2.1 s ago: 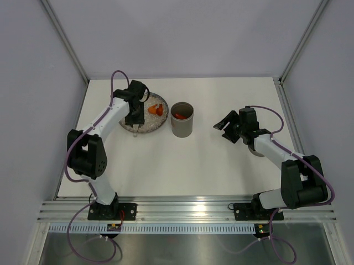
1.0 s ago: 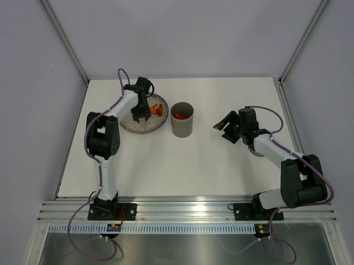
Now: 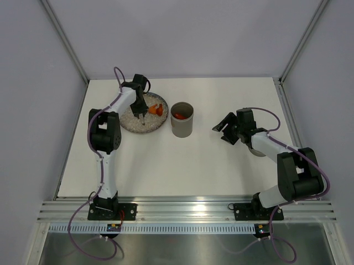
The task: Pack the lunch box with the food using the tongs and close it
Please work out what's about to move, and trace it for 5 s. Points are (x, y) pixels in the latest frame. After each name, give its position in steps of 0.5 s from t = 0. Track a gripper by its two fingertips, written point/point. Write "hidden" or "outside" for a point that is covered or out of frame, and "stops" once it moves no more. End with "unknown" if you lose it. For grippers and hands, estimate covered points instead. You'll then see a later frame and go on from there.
pink-tipped metal tongs: (141, 109) (139, 110) (153, 109) (173, 112) (177, 119) (177, 116) (168, 110) (142, 110) (145, 113) (147, 111) (148, 112)
orange fried food piece: hidden hidden hidden (176, 102) (181, 108) hidden hidden hidden hidden hidden hidden
left gripper: (138, 118)/(145, 116) (135, 118)/(142, 117) (147, 118)/(154, 118) (165, 120)/(171, 121) (170, 123)/(176, 124) (170, 120)/(176, 121) (161, 117)/(167, 118) (137, 119)/(144, 118) (139, 121)/(148, 119) (142, 119)/(151, 117) (143, 120)/(152, 118)

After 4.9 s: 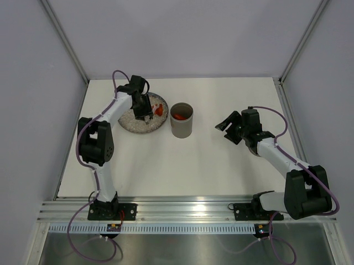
pink-tipped metal tongs: (148, 112) (148, 112) (141, 114) (142, 114) (148, 119) (154, 124) (161, 129) (167, 135) (173, 140) (180, 145) (186, 150)
orange toy shrimp: (151, 109) (151, 109) (144, 111) (144, 110) hidden hidden hidden hidden hidden hidden hidden
left gripper: (143, 120)/(152, 118) (142, 119)/(151, 118) (136, 121)/(145, 119) (136, 122)/(146, 120) (140, 124)/(149, 123) (143, 127)/(153, 126) (147, 130)/(156, 129) (150, 132)/(160, 132) (154, 135)/(163, 135) (158, 138)/(166, 138) (161, 140)/(170, 142)

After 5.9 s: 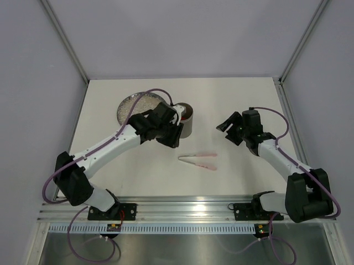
pink-tipped metal tongs: (198, 160) (198, 160) (198, 160) (198, 159) (198, 155) (201, 151) stops
left gripper: (168, 145)/(176, 147) (187, 164)/(199, 150) (191, 160)/(203, 146) (190, 158)/(200, 148) (187, 157)/(194, 154) (187, 160)/(195, 162) (192, 159)/(202, 163) (193, 159)/(203, 164) (194, 158)/(204, 163) (194, 157)/(206, 162) (194, 156)/(207, 160)
right gripper: (217, 128)/(226, 137) (228, 128)/(237, 135) (239, 129)/(247, 136) (243, 129)/(251, 136) stops

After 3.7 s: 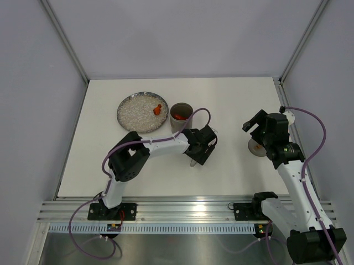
pink-tipped metal tongs: (202, 151) (203, 151) (203, 151) (204, 151) (203, 151) (202, 150) (191, 138) (162, 110) (146, 109) (152, 113) (153, 114)
left gripper: (193, 159)/(203, 164) (194, 158)/(205, 163) (195, 157)/(206, 161) (194, 156)/(207, 160) (195, 157)/(208, 161) (196, 158)/(204, 160) (184, 148)/(191, 150) (156, 121)/(163, 121) (141, 118)/(149, 118) (143, 122)/(153, 122) (144, 122)/(154, 122)

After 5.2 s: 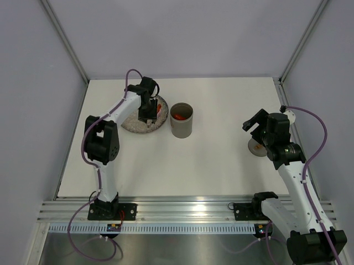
pink-tipped metal tongs: (154, 114) (155, 113) (150, 107) (158, 111) (169, 118) (172, 121) (174, 122) (171, 118) (168, 122) (175, 142) (186, 162)
red-orange toy drumstick: (157, 110) (157, 109) (153, 99) (165, 99) (178, 107) (181, 110) hidden hidden hidden hidden hidden
left gripper: (144, 121)/(155, 121) (147, 121)/(155, 121) (143, 115)/(150, 114) (149, 119)/(155, 120) (159, 126)/(165, 128) (163, 128)/(170, 129) (164, 128)/(171, 130) (163, 125)/(169, 125) (159, 130)/(166, 128) (165, 150)/(172, 148) (179, 168)/(185, 165)

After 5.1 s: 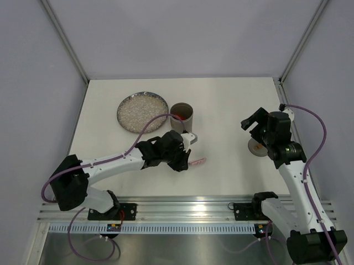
pink-tipped metal tongs: (188, 165) (188, 165) (194, 160) stops
round grey lid with tan handle: (259, 147) (259, 147) (259, 147) (259, 147) (259, 147) (259, 145) (256, 142) (255, 142) (253, 136) (227, 110) (211, 101)
left gripper: (181, 170)/(188, 167) (181, 171)/(188, 168) (184, 171)/(197, 156) (183, 157)/(194, 137) (173, 147)/(177, 124) (172, 147)/(174, 124) (170, 145)/(172, 121) (163, 123)/(152, 103) (167, 113)/(157, 92) (169, 106)/(157, 86) (175, 109)/(162, 87)
right gripper: (242, 127)/(251, 135) (241, 126)/(250, 134) (241, 126)/(250, 134) (250, 134)/(258, 140) (255, 138)/(263, 148) (256, 138)/(263, 145) (257, 137)/(261, 142) (257, 138)/(260, 142) (254, 132)/(256, 136) (228, 106)/(231, 110) (211, 98)/(215, 101)

